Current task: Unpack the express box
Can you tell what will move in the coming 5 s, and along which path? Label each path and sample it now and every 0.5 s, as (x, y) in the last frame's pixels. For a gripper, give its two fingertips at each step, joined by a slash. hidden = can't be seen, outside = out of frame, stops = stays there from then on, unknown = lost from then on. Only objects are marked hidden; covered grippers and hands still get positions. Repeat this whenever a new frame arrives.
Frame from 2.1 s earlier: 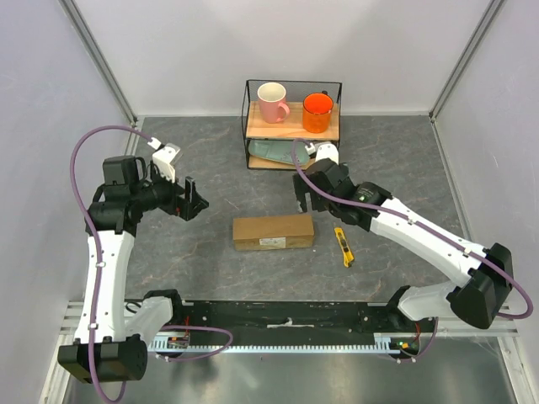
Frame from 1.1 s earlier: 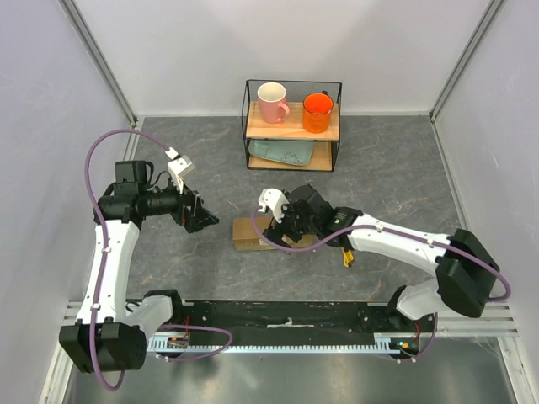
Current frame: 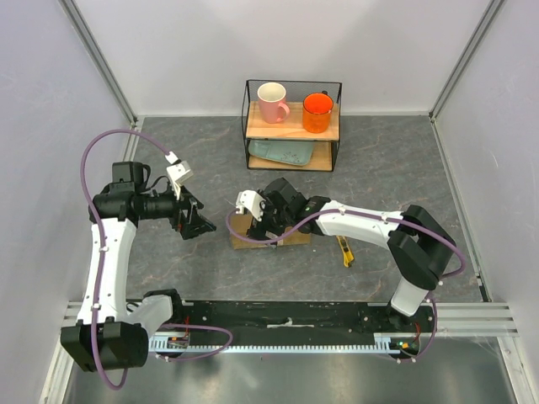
brown cardboard box: (270, 231) (269, 225) (264, 221) (265, 225) (267, 234) (265, 239) (264, 242) (265, 237) (256, 232) (236, 228) (234, 229)
robot's left gripper: (204, 206)/(216, 226) (203, 206)/(215, 226) (203, 206)/(215, 227) (204, 210)/(216, 231) (208, 214)/(217, 235) (207, 215)/(217, 236) (206, 214)/(216, 235) (206, 190)/(212, 219) (207, 175)/(212, 207) (178, 167)/(191, 189) (180, 195)/(190, 208)
robot's right gripper: (259, 241)/(266, 215) (259, 227)/(265, 211) (254, 212)/(259, 205) (254, 217)/(263, 206) (262, 229)/(275, 210) (262, 248)/(271, 226) (262, 257)/(268, 235) (258, 237)/(267, 216) (255, 244)/(263, 227) (229, 239)/(237, 222) (231, 243)/(239, 224)

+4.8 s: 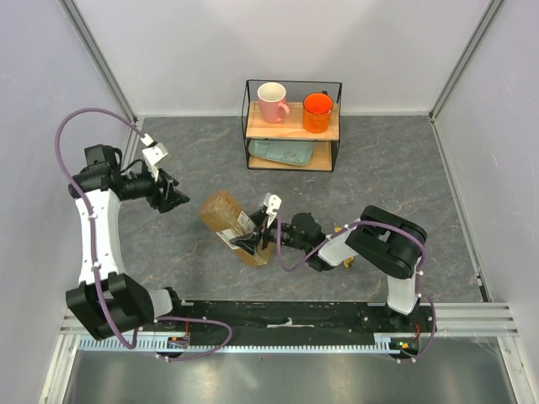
brown cardboard box: (236, 228) (229, 229) (220, 226) (223, 233) (224, 238) (222, 238) stops
robot's left gripper: (179, 183)/(189, 198) (188, 200)/(198, 215) (189, 188)/(201, 205) (199, 199)/(209, 216) (201, 201)/(211, 218) (189, 196)/(202, 214) (172, 181)/(187, 198) (176, 167)/(187, 190) (195, 174)/(202, 201) (206, 181)/(211, 210) (206, 184)/(211, 213)
robot's right gripper: (231, 241)/(239, 222) (224, 243)/(232, 222) (216, 242)/(222, 221) (219, 255)/(225, 229) (230, 265)/(234, 238) (233, 256)/(238, 225) (254, 235)/(269, 209) (293, 240)/(319, 229) (310, 241)/(337, 235) (335, 254)/(364, 255) (337, 256)/(362, 260)

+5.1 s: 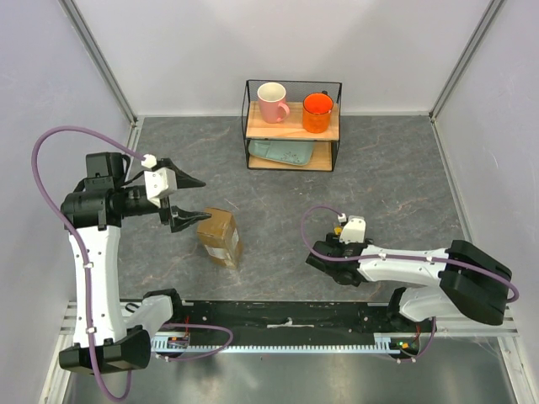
yellow utility knife: (344, 246) hidden (323, 247) (298, 233) (273, 225) (250, 227) hidden hidden hidden (259, 179) (251, 138)
robot's left gripper: (206, 184)/(211, 214) (204, 187)/(211, 217) (204, 188)/(210, 217) (204, 184)/(212, 220) (210, 175)/(214, 206) (218, 177)/(217, 196) (225, 189)/(224, 200) (228, 194)/(227, 201) (231, 199)/(231, 199) (235, 173)/(235, 173) (217, 134)/(217, 134)
robot's right gripper: (336, 255)/(360, 259) (333, 240)/(352, 244) (323, 242)/(327, 242) (306, 235)/(306, 235) (267, 228)/(267, 228) (259, 222)/(259, 222) (251, 216)/(251, 216) (252, 212)/(252, 212) (251, 211)/(251, 211) (271, 182)/(302, 160) (267, 188)/(289, 171)

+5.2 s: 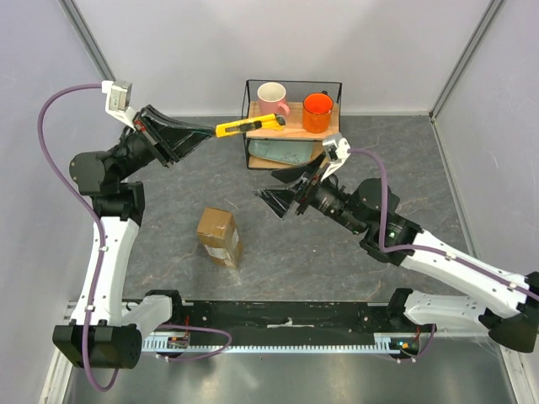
yellow utility knife: (248, 125) (247, 133) (248, 138) (249, 140) (248, 140) (255, 145) (283, 156) (285, 168) (281, 174) (265, 183) (252, 190)
robot's left gripper: (214, 129)/(214, 129) (210, 139)/(210, 139) (212, 142)/(212, 142) (213, 148)/(213, 148) (213, 149)/(213, 149) (216, 150)/(216, 158) (217, 183)/(222, 219) (219, 196)/(218, 232) (223, 205)/(217, 239) (222, 208)/(216, 242) (222, 210)/(216, 244)
robot's right gripper: (255, 188)/(272, 171) (237, 167)/(241, 150) (237, 156)/(238, 140) (234, 144)/(233, 133) (231, 142)/(231, 138) (236, 146)/(236, 143) (270, 153)/(273, 150) (273, 169)/(276, 166) (269, 174)/(272, 172) (252, 190)/(255, 189) (239, 191)/(242, 189)

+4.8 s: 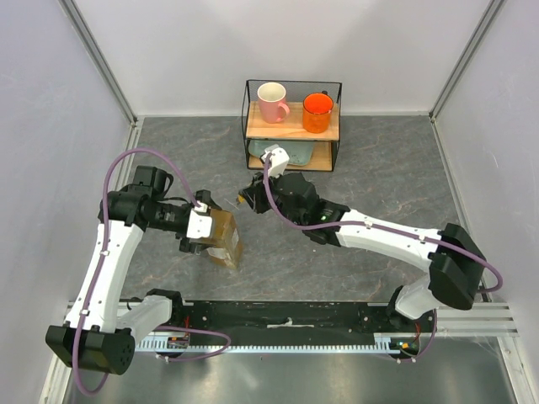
yellow utility knife: (253, 189) (249, 190) (244, 191) (241, 191) (241, 189) (247, 188) (254, 189) (260, 190) (261, 189) (263, 193) (264, 196)
robot's left gripper: (222, 210)/(216, 244) (222, 210)/(217, 244) (222, 215)/(221, 249) (216, 203)/(225, 234) (221, 209)/(229, 238) (218, 195)/(225, 229) (222, 199)/(219, 234) (220, 195)/(216, 229) (224, 193)/(221, 231) (226, 207)/(223, 242) (183, 180)/(190, 211)
robot's right gripper: (241, 190)/(245, 188) (235, 191)/(239, 189) (231, 193)/(235, 192) (229, 193)/(232, 191) (230, 191)/(233, 189) (237, 187)/(240, 186) (249, 188)/(253, 186) (252, 190)/(255, 188) (253, 188)/(256, 187) (255, 194)/(258, 192) (256, 196)/(259, 194)

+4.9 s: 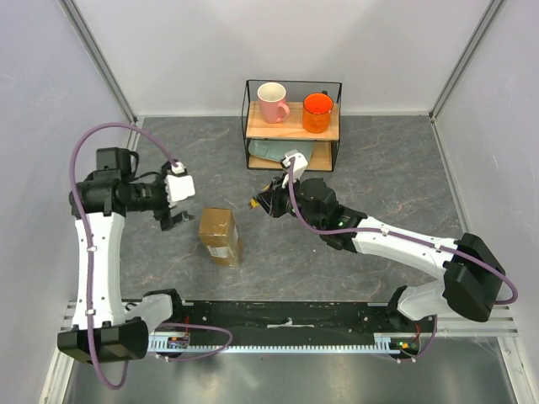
brown cardboard box: (221, 237) (221, 237) (223, 239) (228, 238) (240, 230) (246, 227) (245, 233) (242, 239) stops
yellow utility knife: (264, 194) (266, 207) (261, 226) (257, 230) hidden hidden hidden hidden hidden hidden hidden
robot's left gripper: (189, 184)/(195, 215) (179, 239)/(181, 261) (197, 238)/(199, 260) (215, 242)/(216, 263) (226, 239)/(227, 258) (233, 231)/(235, 252) (226, 240)/(228, 264) (217, 242)/(222, 272) (208, 210)/(221, 240) (221, 200)/(235, 224) (225, 213)/(240, 239)
robot's right gripper: (255, 195)/(259, 193) (257, 207)/(260, 205) (254, 227)/(257, 226) (248, 228)/(251, 227) (252, 221)/(255, 219) (260, 215)/(264, 214) (260, 224)/(263, 222) (254, 221)/(257, 219) (255, 219)/(259, 216) (258, 216)/(261, 213) (259, 215)/(262, 213)

